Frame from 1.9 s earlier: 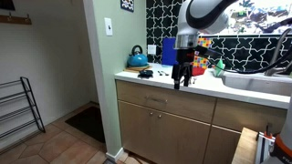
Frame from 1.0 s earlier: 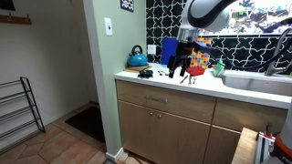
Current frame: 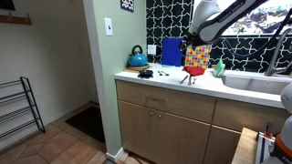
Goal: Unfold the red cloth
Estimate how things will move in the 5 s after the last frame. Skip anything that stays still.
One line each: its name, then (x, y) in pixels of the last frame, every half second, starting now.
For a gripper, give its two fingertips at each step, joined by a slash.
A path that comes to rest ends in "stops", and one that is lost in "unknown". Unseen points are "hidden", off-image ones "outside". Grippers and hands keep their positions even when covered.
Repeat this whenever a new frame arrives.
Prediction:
red cloth: (194, 71) (194, 71) (194, 71) (194, 71) (194, 71) (194, 71) (194, 71) (193, 70) (187, 65) (182, 61) (186, 65)
gripper: (192, 50)/(181, 52) (202, 50)/(190, 53) (201, 51)/(189, 54) (198, 59)/(187, 61) (197, 63)/(187, 66) (197, 67)/(187, 70) (195, 69)/(189, 71) (193, 70)/(192, 70) (189, 63)/(188, 63) (183, 54)/(182, 54) (185, 59)/(184, 59)

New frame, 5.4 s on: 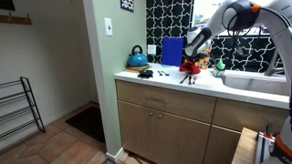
red cloth: (189, 68) (195, 70) (199, 71) (200, 72) stops
gripper: (194, 64)/(194, 64) (200, 67)/(200, 68) (203, 70)/(202, 70) (202, 72)/(200, 72) (202, 67)/(195, 70) (201, 67)/(190, 70) (201, 71)/(192, 73) (202, 72)/(194, 73) (205, 72)/(197, 73) (202, 72)/(195, 73) (200, 72)/(192, 72)

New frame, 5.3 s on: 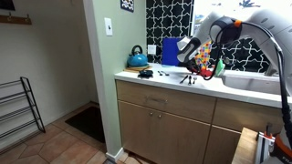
red cloth: (201, 72) (201, 72) (201, 72) (198, 72) (192, 71) (185, 69) (179, 68) (177, 63) (176, 64) (175, 68) (173, 72)
gripper: (199, 73)/(193, 73) (199, 73)/(195, 73) (198, 73)/(197, 73) (194, 72)/(194, 72) (187, 65)/(186, 65) (182, 60)/(182, 60) (176, 58)/(176, 58) (176, 48)/(176, 48) (176, 50)/(176, 50) (175, 58)/(174, 57) (181, 59)/(176, 55)

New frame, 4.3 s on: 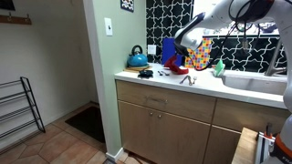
red cloth: (175, 66) (174, 70) (173, 72) (173, 72) (173, 72) (173, 72) (173, 72) (174, 72) (176, 72) (182, 72) (186, 72)
gripper: (176, 55)/(175, 55) (176, 59)/(173, 56) (190, 62)/(182, 57) (192, 68)/(183, 64) (191, 70)/(181, 67) (190, 70)/(180, 68) (186, 72)/(182, 71) (185, 72)/(184, 72) (188, 71)/(187, 71) (194, 70)/(194, 70) (199, 69)/(199, 69)

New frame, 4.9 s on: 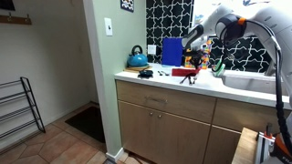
red cloth: (185, 72) (187, 73) (188, 73) (188, 73) (188, 73) (186, 73) (185, 72) (185, 72) (187, 72) (189, 72) (191, 72)
gripper: (198, 69)/(197, 69) (200, 70)/(200, 70) (202, 73)/(197, 74) (199, 72)/(189, 72) (194, 74)/(185, 73) (192, 74)/(183, 72) (188, 73)/(180, 70) (189, 72)/(181, 69) (192, 72)/(184, 69) (195, 74)/(187, 71) (197, 73)/(189, 71)

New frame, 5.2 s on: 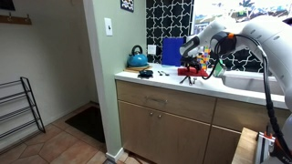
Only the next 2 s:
gripper: (198, 73)/(189, 71) (198, 73)/(191, 71) (197, 70)/(190, 67) (196, 58)/(187, 57) (198, 47)/(186, 47)

